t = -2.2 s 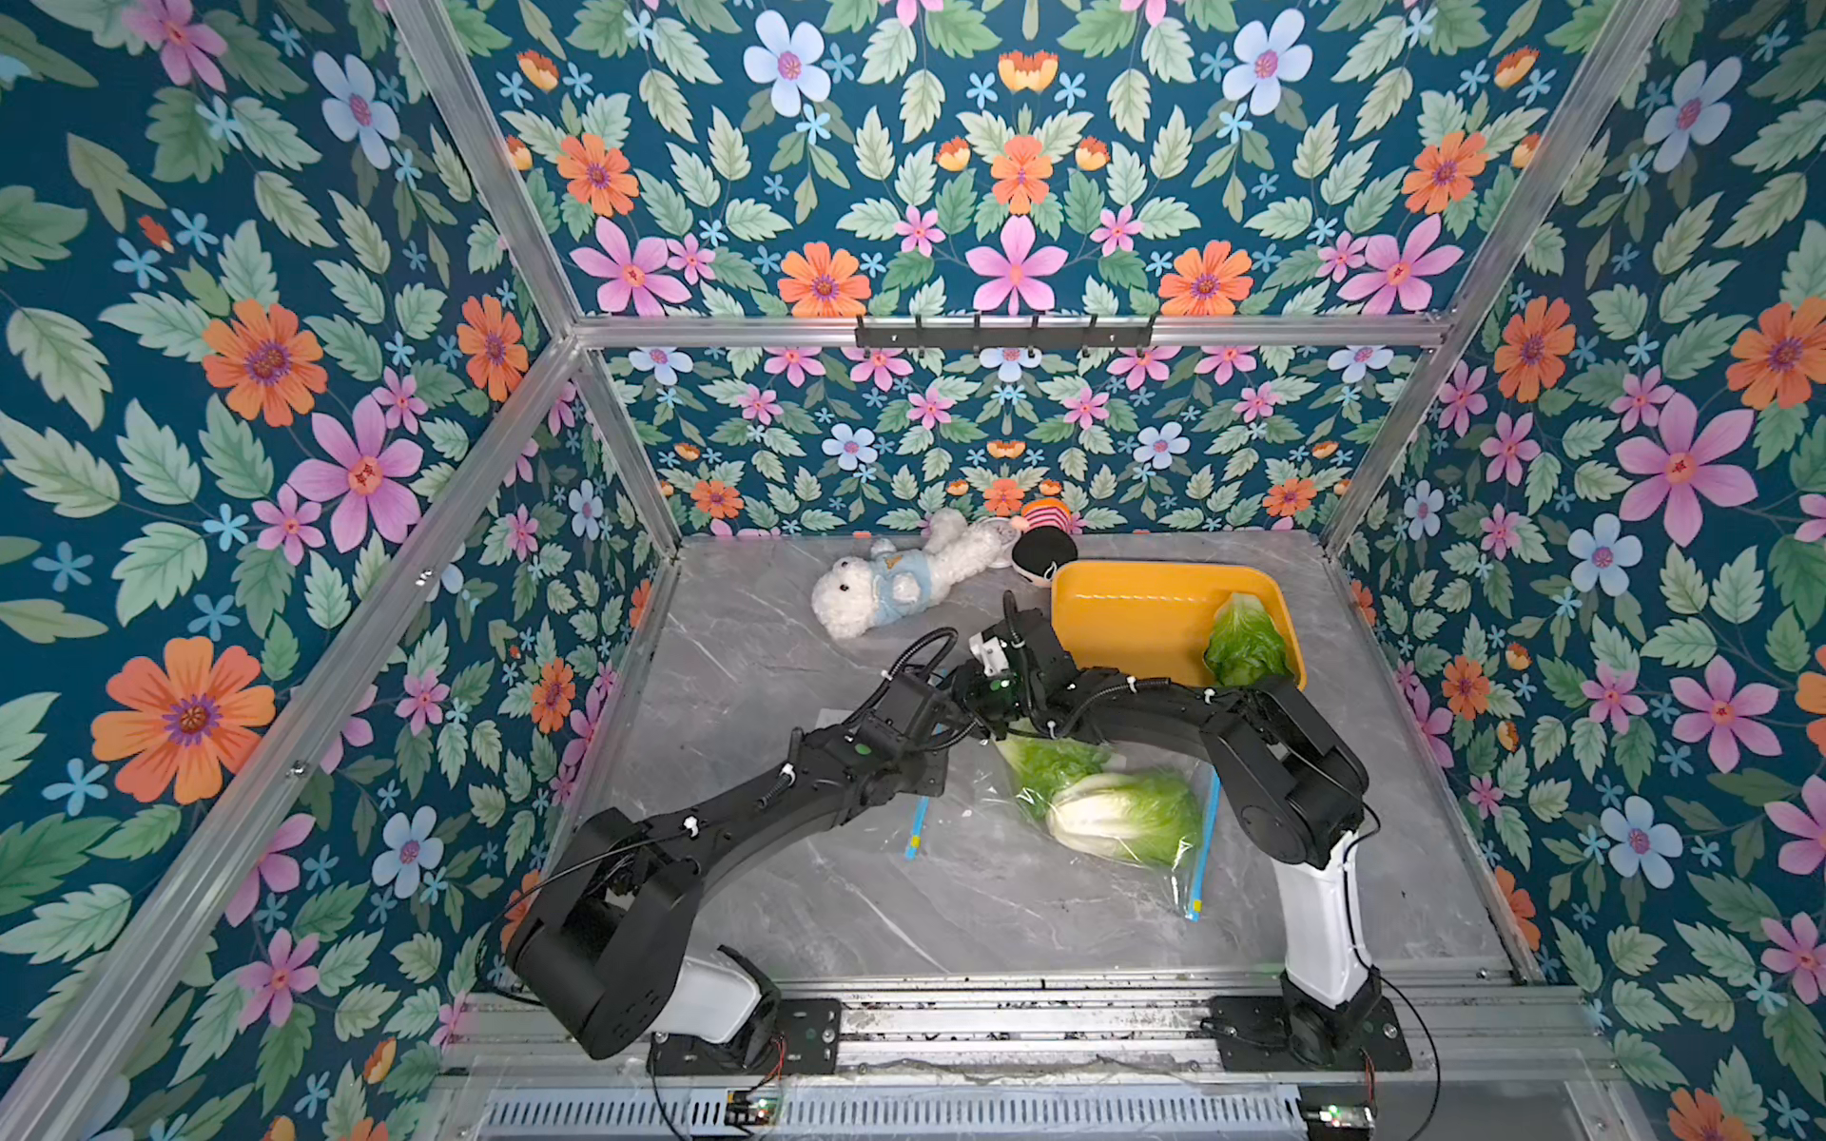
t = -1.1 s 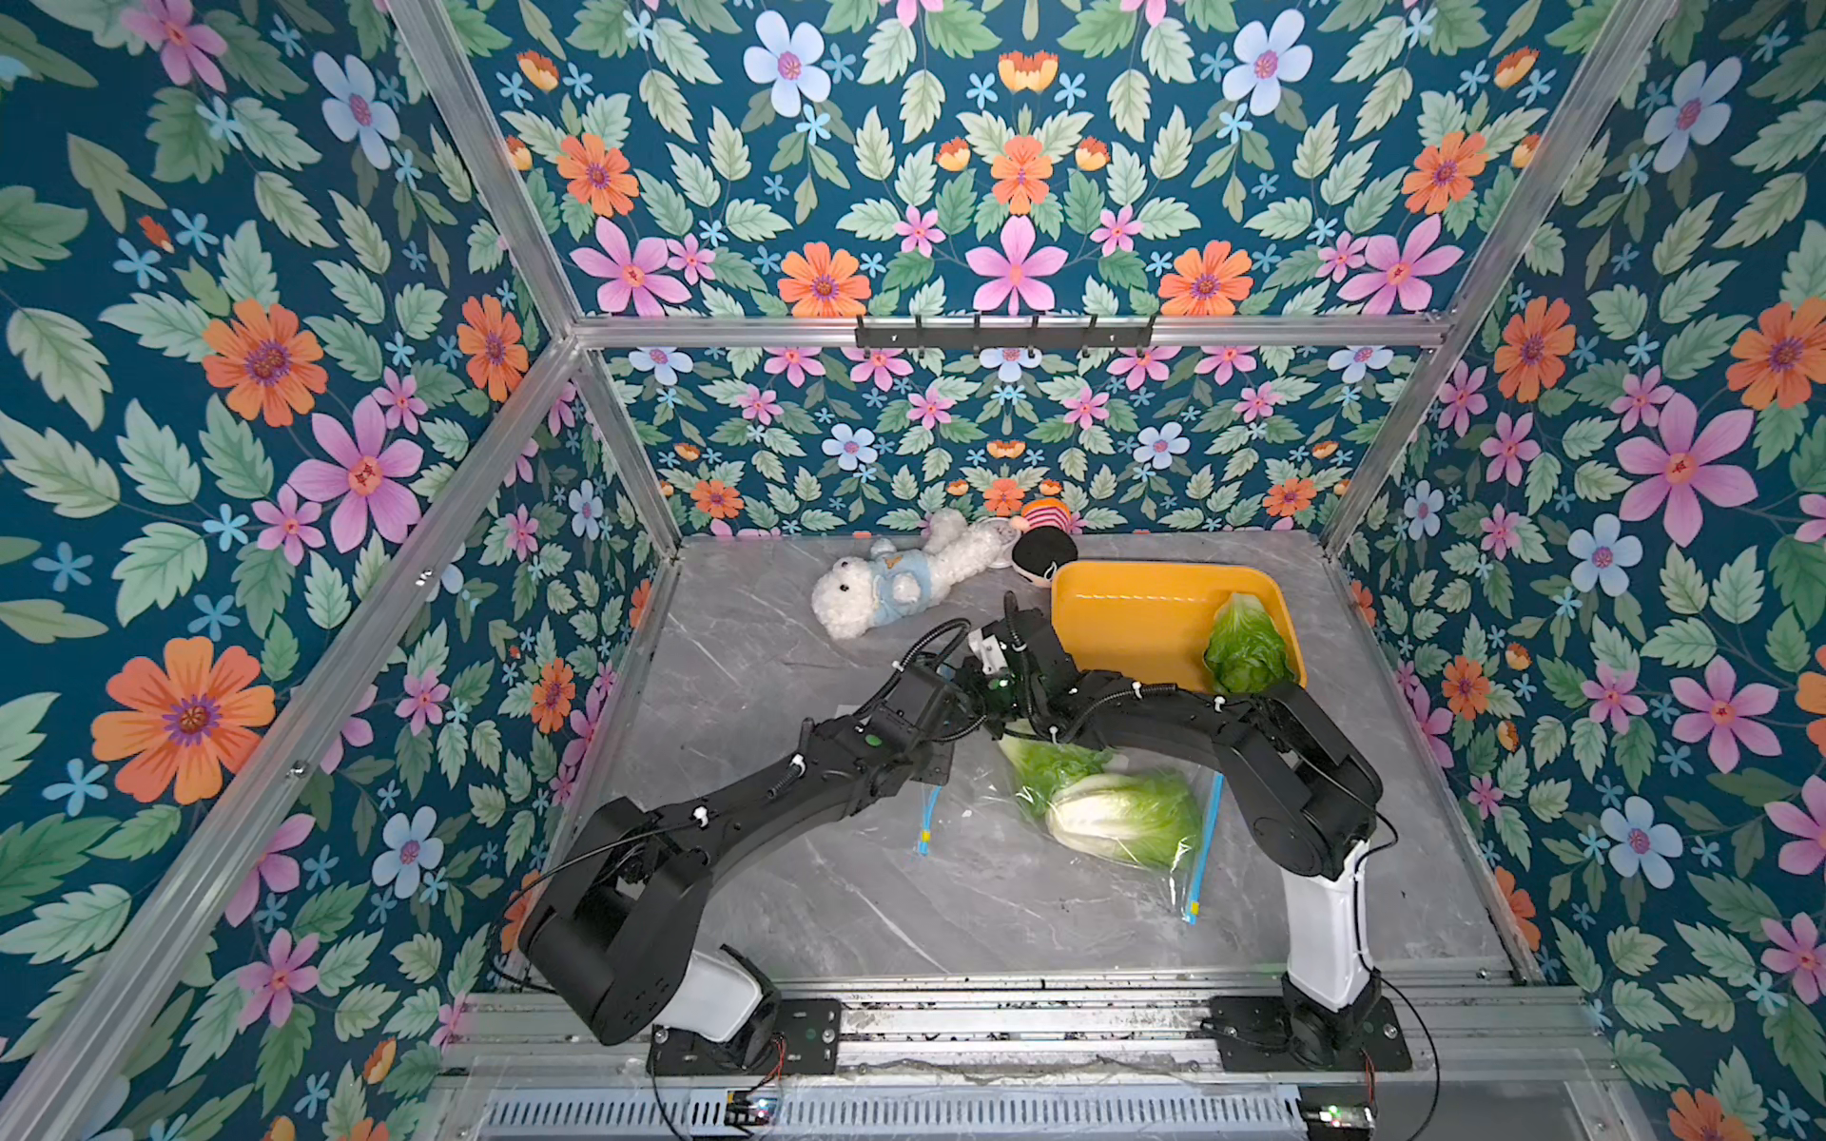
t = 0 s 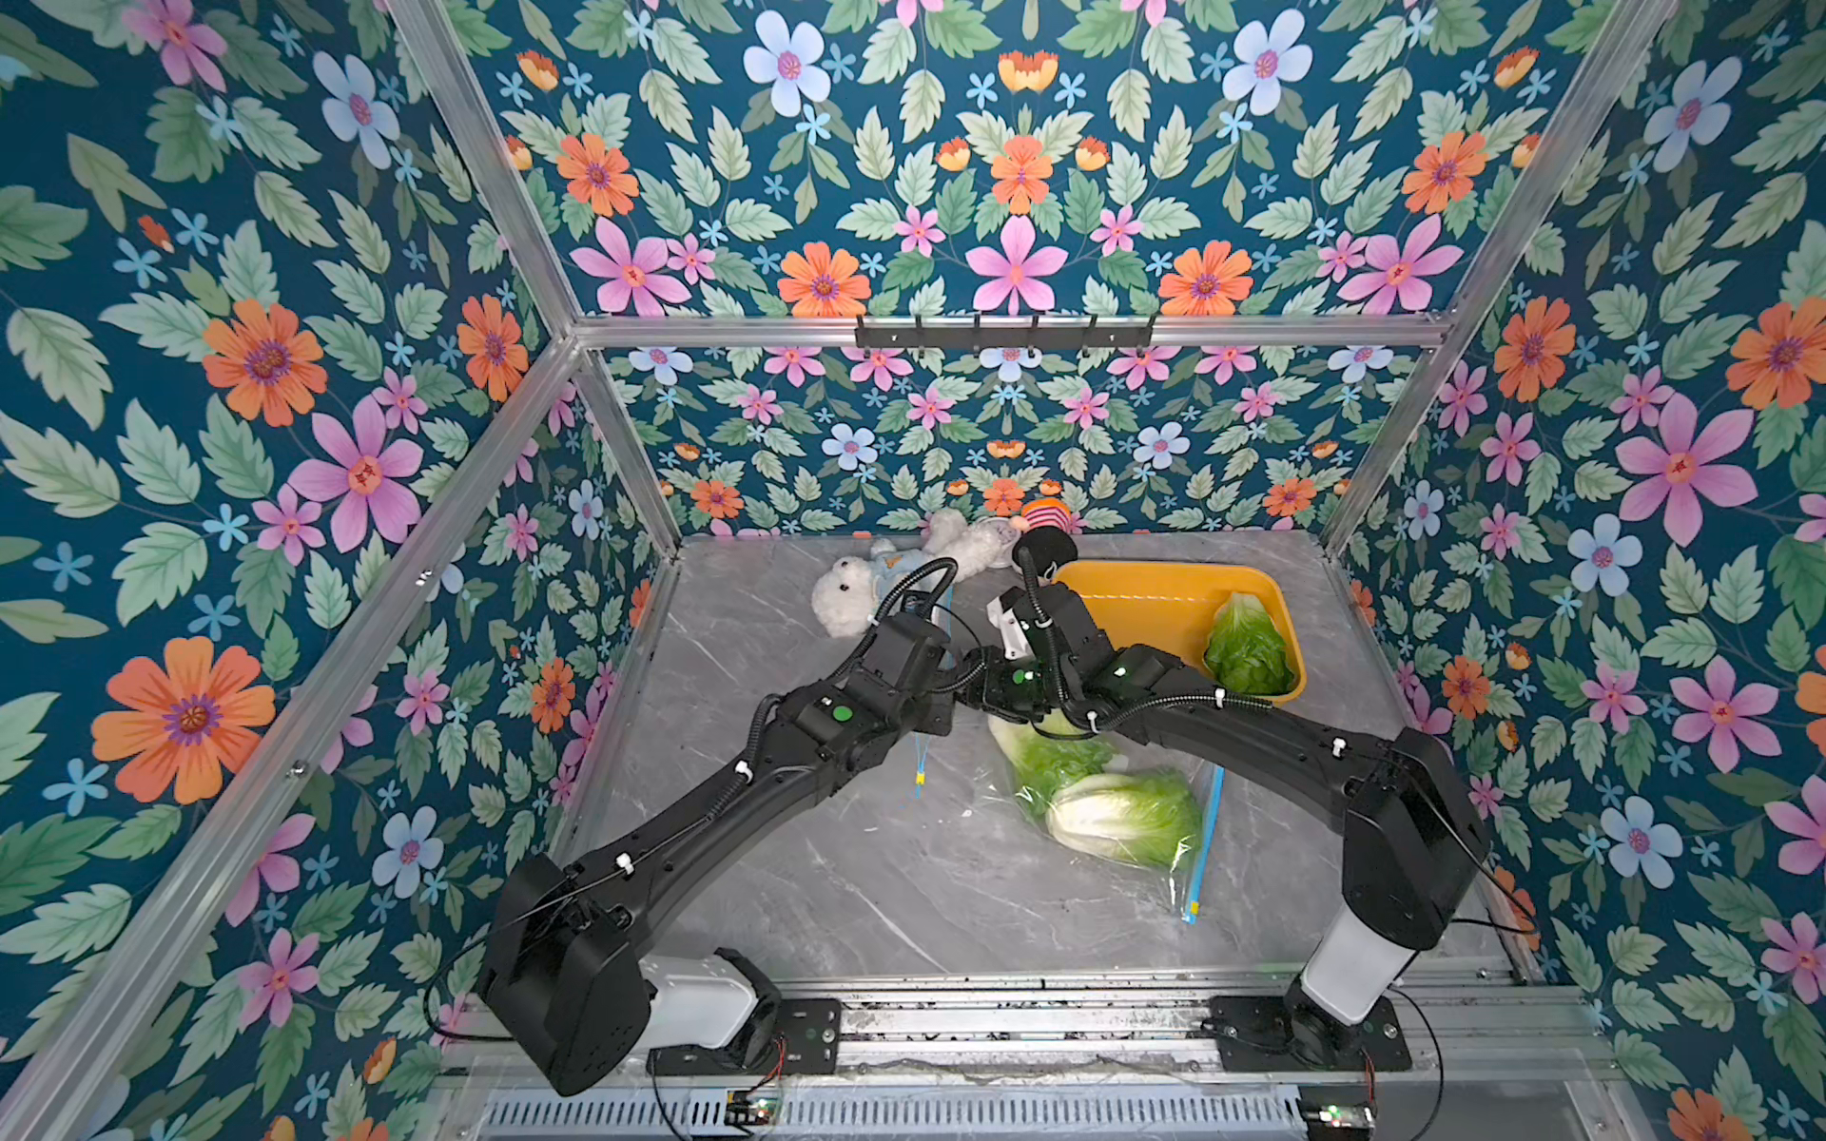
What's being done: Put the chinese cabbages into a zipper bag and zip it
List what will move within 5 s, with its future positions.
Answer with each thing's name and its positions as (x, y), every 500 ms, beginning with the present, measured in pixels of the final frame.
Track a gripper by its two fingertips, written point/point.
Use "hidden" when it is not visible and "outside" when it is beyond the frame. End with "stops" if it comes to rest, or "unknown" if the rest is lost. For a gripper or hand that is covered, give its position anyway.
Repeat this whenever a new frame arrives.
chinese cabbage: (1244, 642) (1244, 642) (1244, 642) (1244, 642) (1244, 642) (1244, 642) (1244, 642) (1244, 642) (1244, 639) (1242, 619) (1201, 604)
clear zipper bag with blue zip: (887, 730) (907, 710) (894, 699) (885, 689) (896, 684) (914, 676) stops
robot's left gripper: (931, 683)/(931, 683) (942, 653)/(942, 653) (907, 619)/(907, 619) (915, 631)/(915, 631) (934, 629)/(934, 629) (946, 626)/(946, 626) (948, 623)/(948, 623) (948, 618)/(948, 618) (944, 617)/(944, 617) (945, 623)/(945, 623) (958, 626)/(958, 626)
robot's right gripper: (941, 685)/(967, 695) (936, 683)/(963, 691) (959, 684)/(985, 691) (957, 662)/(988, 671) (1090, 625)/(1118, 647) (1224, 639)/(1245, 680) (1224, 625)/(1242, 666) (1237, 637)/(1256, 680) (1230, 634)/(1247, 670) (1237, 629)/(1238, 630) (1213, 591)/(1214, 592)

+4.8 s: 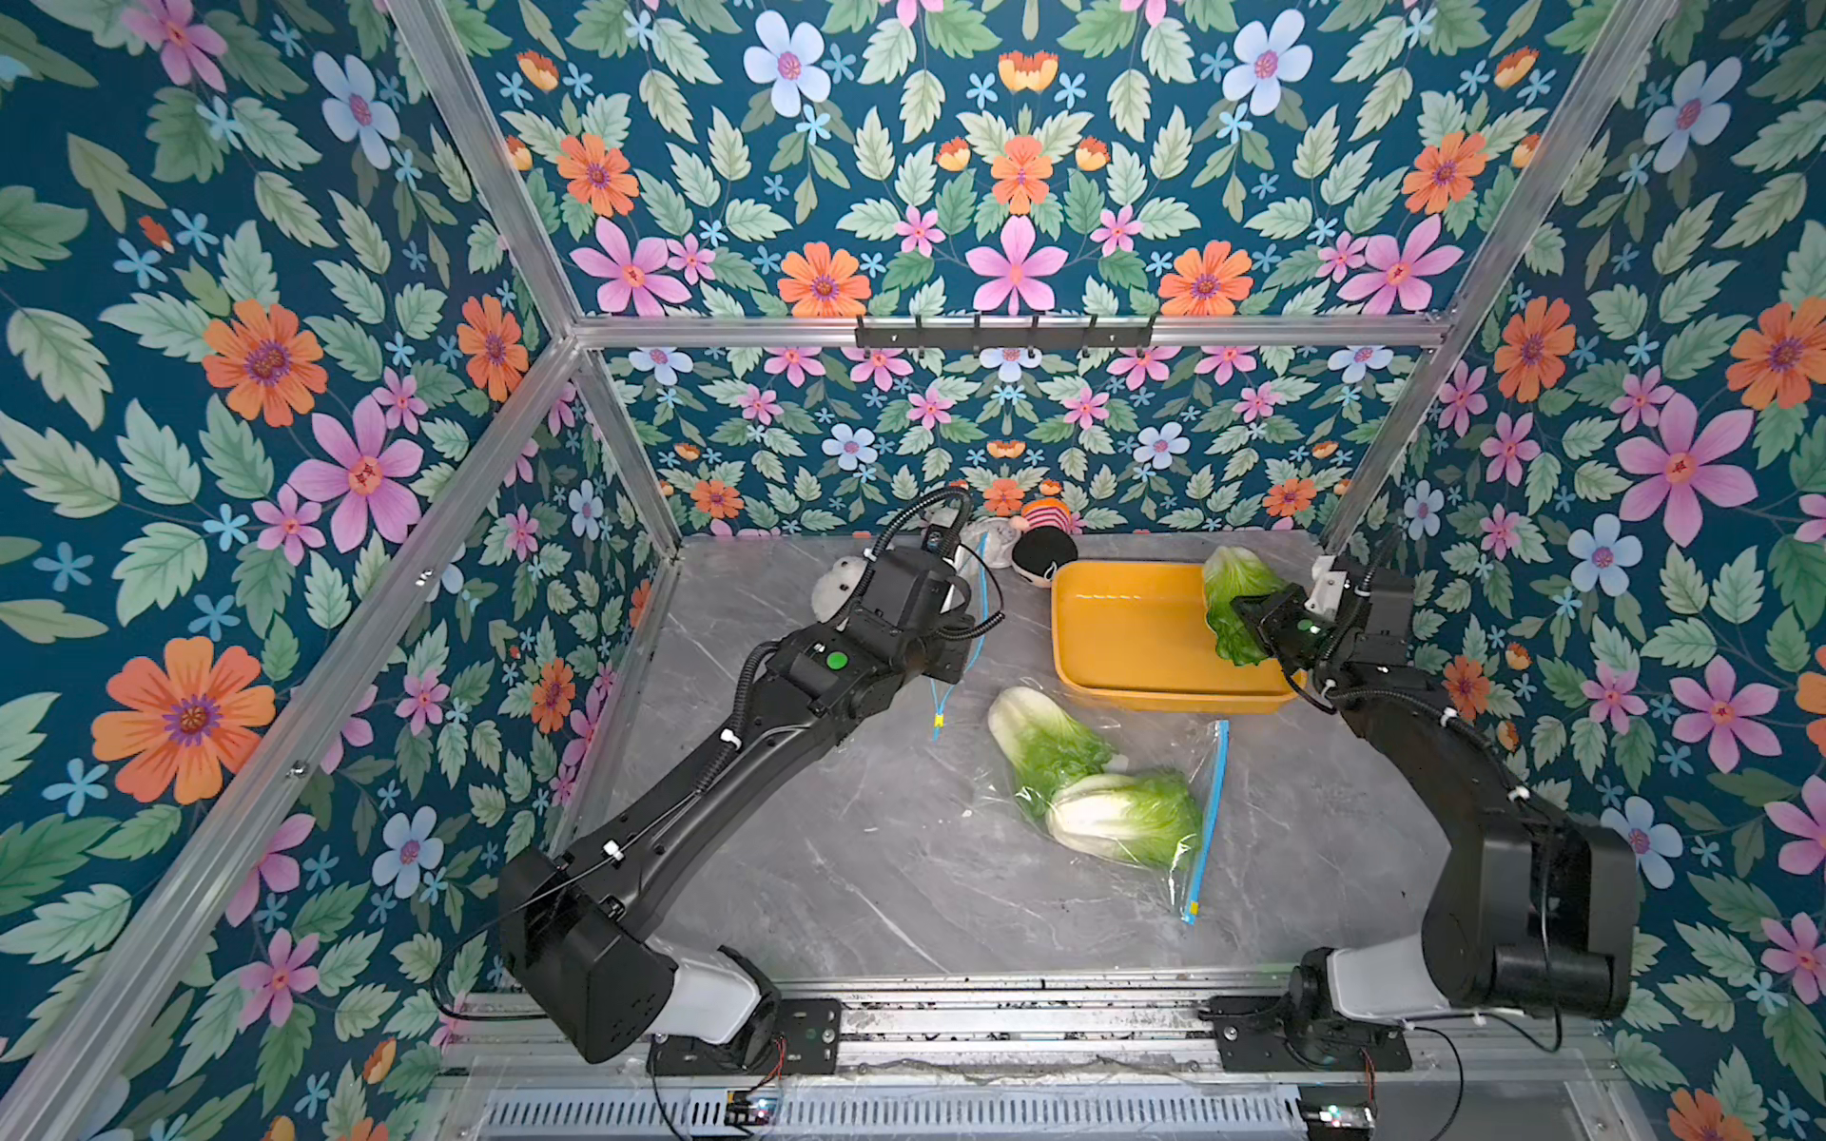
chinese cabbage: (1241, 605) (1141, 602) (1061, 613) (1066, 633) (1070, 653) (1064, 658) (1061, 654) (1056, 656) (1044, 653) (1024, 655) (1000, 661)
clear zipper bag with blue zip: (913, 676) (924, 682) (927, 682) (937, 679) (947, 676) (976, 671) (992, 674) (999, 676) (999, 673) (1001, 660) (1001, 648)
robot's left gripper: (949, 624)/(949, 624) (973, 637)/(973, 637) (981, 638)/(981, 638) (982, 616)/(982, 616) (993, 616)/(993, 616) (1016, 622)/(1016, 622) (1028, 634)/(1028, 634) (1044, 632)/(1044, 632) (1052, 626)/(1052, 626) (1040, 605)/(1040, 605) (1010, 574)/(1010, 574)
robot's right gripper: (1235, 600)/(1236, 602) (1152, 618)/(1153, 619) (1085, 633)/(1085, 634) (1083, 649)/(1083, 650) (1082, 662)/(1082, 663) (1082, 665)/(1083, 666) (1065, 663)/(1066, 663) (1059, 656)/(1060, 656) (1045, 651)/(1046, 652) (1037, 637)/(1048, 644) (1086, 630)/(1112, 639)

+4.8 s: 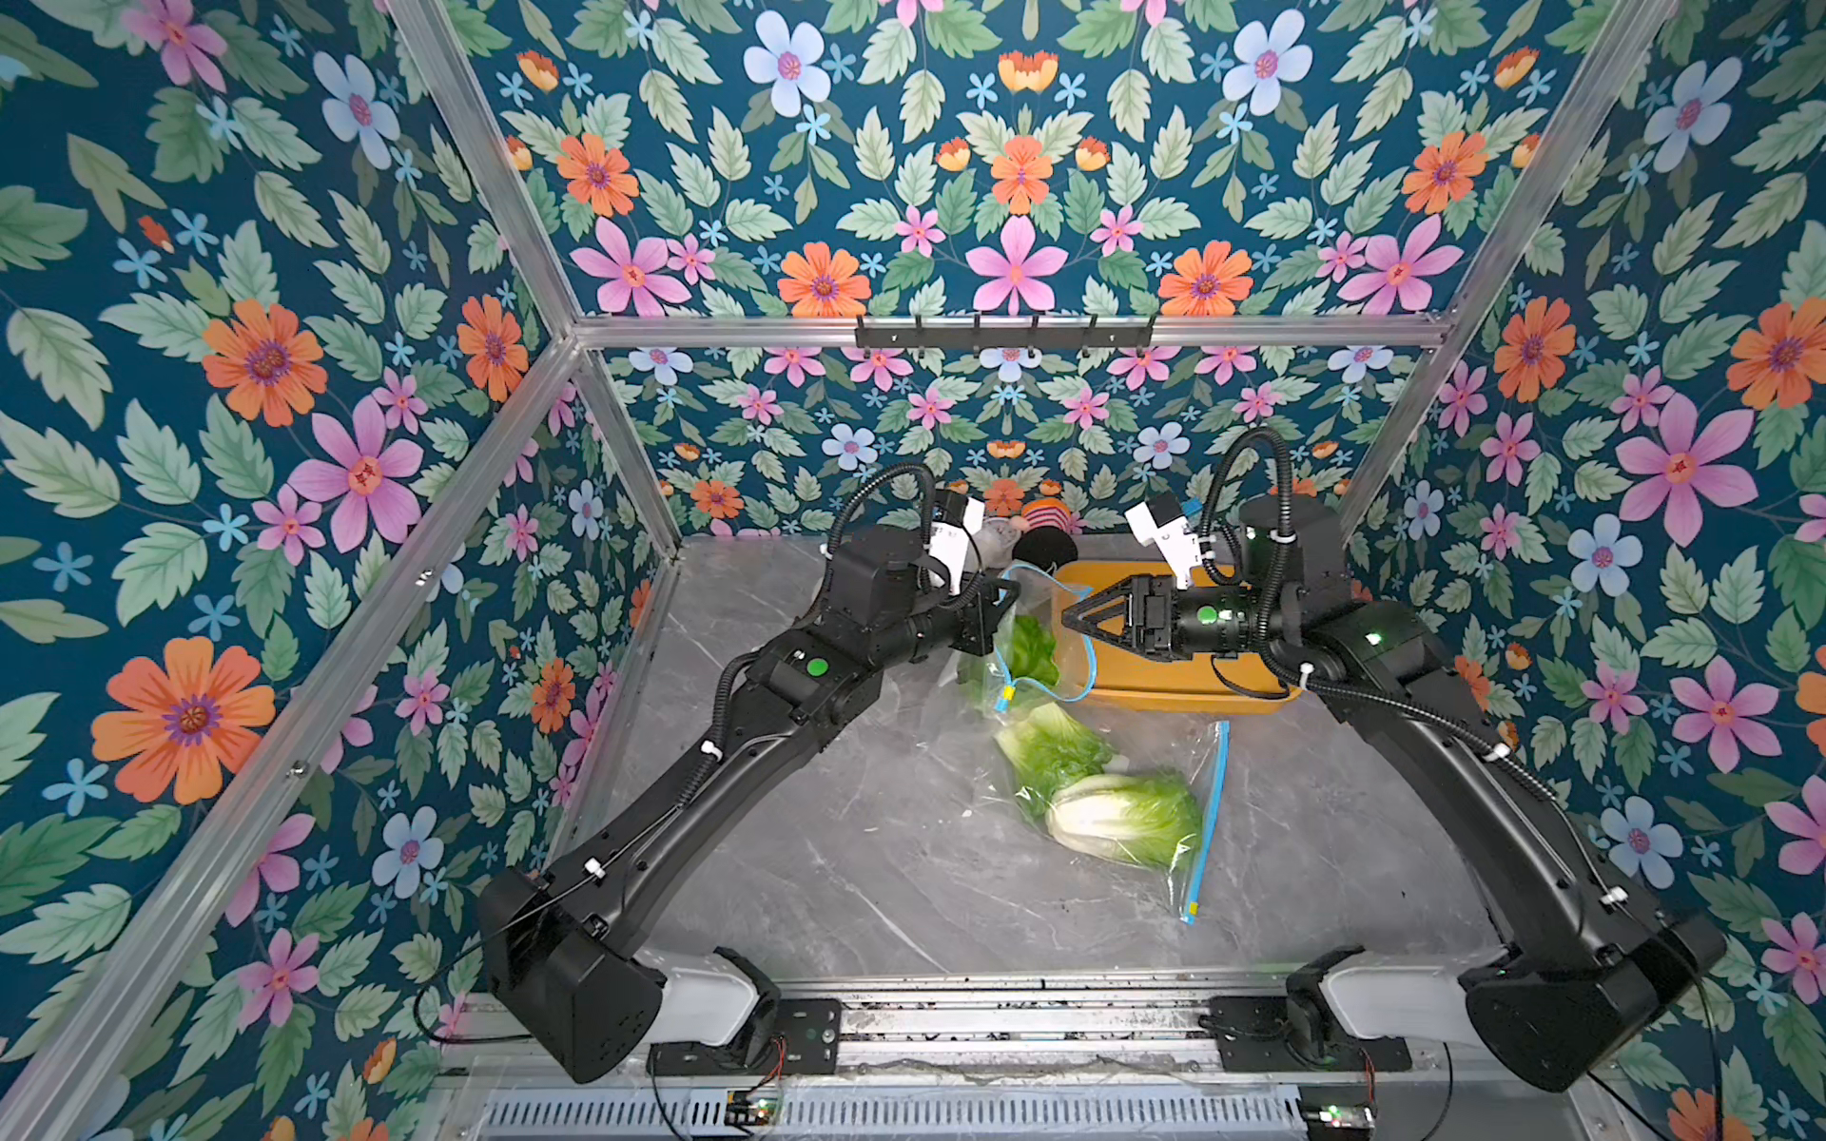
chinese cabbage: (1007, 659) (988, 665) (969, 671) (958, 676) (953, 682) (955, 682) (964, 692) (958, 748) (954, 790) stops
clear zipper bag with blue zip: (1007, 650) (991, 643) (974, 636) (966, 638) (964, 645) (966, 643) (972, 649) (964, 705) (957, 752) (959, 770) (959, 772)
robot's left gripper: (1019, 588)/(1019, 588) (1002, 570)/(1002, 570) (978, 572)/(978, 572) (939, 586)/(963, 592) (947, 679)/(980, 705) (958, 697)/(980, 715) (980, 683)/(981, 683) (955, 647)/(955, 647) (985, 705)/(985, 705) stops
robot's right gripper: (1064, 616)/(1082, 623) (1071, 627)/(1101, 634) (1047, 622)/(1049, 622) (1023, 615)/(1024, 615) (1036, 594)/(1036, 594) (1037, 589)/(1038, 589) (1039, 588)/(1040, 588) (1035, 570)/(1046, 571) (1035, 671)/(1036, 648) (1010, 693)/(1003, 659) (1003, 706)/(995, 676)

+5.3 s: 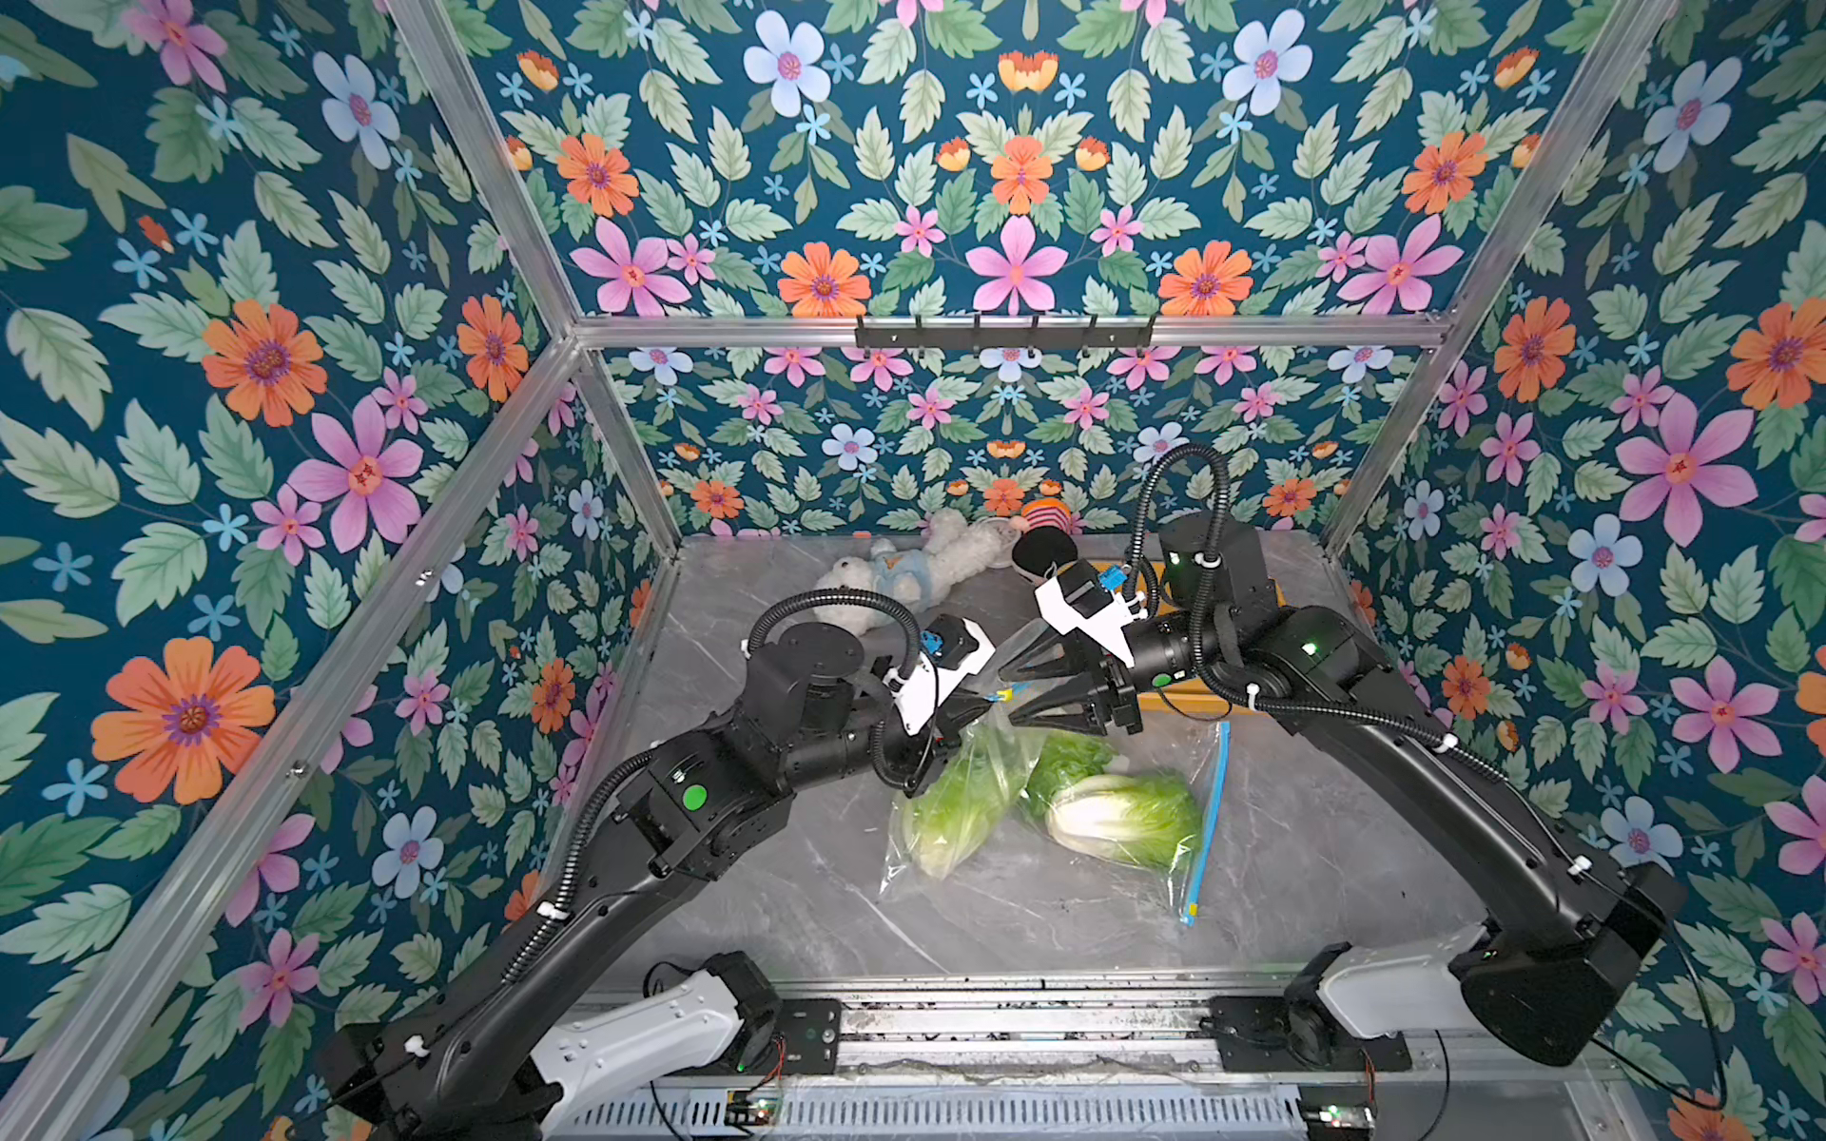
chinese cabbage: (959, 802) (962, 807) (962, 807) (963, 807) (962, 805) (959, 802) (959, 804) (955, 804) (946, 804) (936, 802) (923, 782)
clear zipper bag with blue zip: (959, 773) (962, 779) (964, 782) (965, 782) (964, 780) (959, 777) (959, 780) (955, 782) (945, 779) (932, 774) (924, 753)
robot's left gripper: (994, 705)/(994, 705) (996, 703)/(996, 703) (998, 707)/(998, 707) (998, 706)/(998, 706) (998, 705)/(998, 705) (987, 703)/(987, 703) (986, 705)/(986, 705) (986, 701)/(988, 704) (998, 700)/(998, 700) (964, 682)/(964, 682) (902, 645)/(902, 645)
robot's right gripper: (1009, 715)/(1001, 676) (1001, 713)/(996, 676) (1001, 698)/(999, 670) (1007, 714)/(1003, 662) (1001, 696)/(999, 673) (997, 684)/(996, 670) (991, 703)/(987, 680) (993, 696)/(992, 687) (993, 691)/(993, 684) (985, 671)/(985, 665) (1027, 642)/(1028, 637)

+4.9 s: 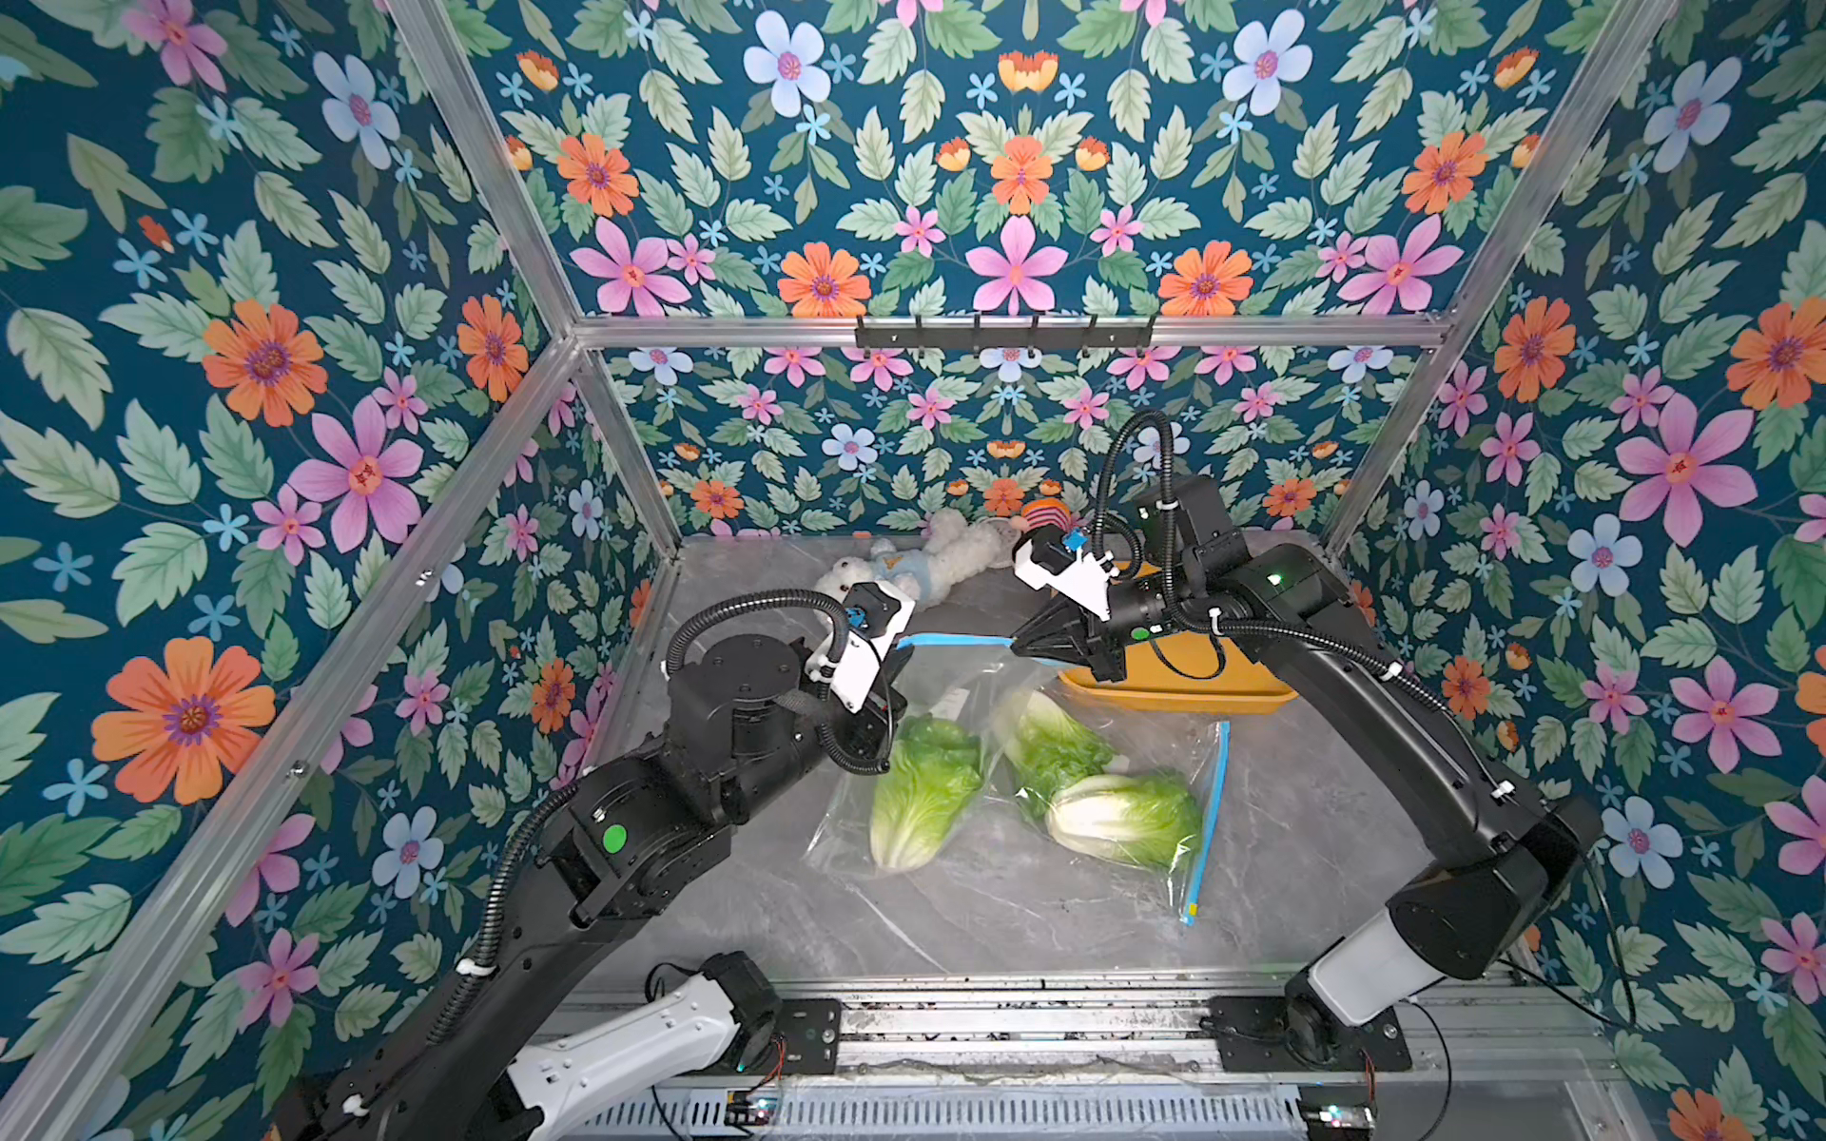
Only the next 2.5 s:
chinese cabbage: (924, 790) (919, 750) (873, 733) (847, 703) (885, 710) (885, 710)
clear zipper bag with blue zip: (922, 762) (933, 719) (887, 687) (868, 676) (924, 710) (924, 710)
robot's left gripper: (913, 650)/(913, 650) (875, 627)/(875, 627) (826, 577)/(826, 577) (954, 656)/(954, 656) (978, 687)/(1033, 722) (668, 750)/(735, 718)
robot's right gripper: (1015, 646)/(1016, 641) (1062, 638)/(1063, 634) (1058, 637)/(1065, 615) (1116, 628)/(1146, 612) (1255, 671)/(1311, 698) (1276, 753)/(1346, 789)

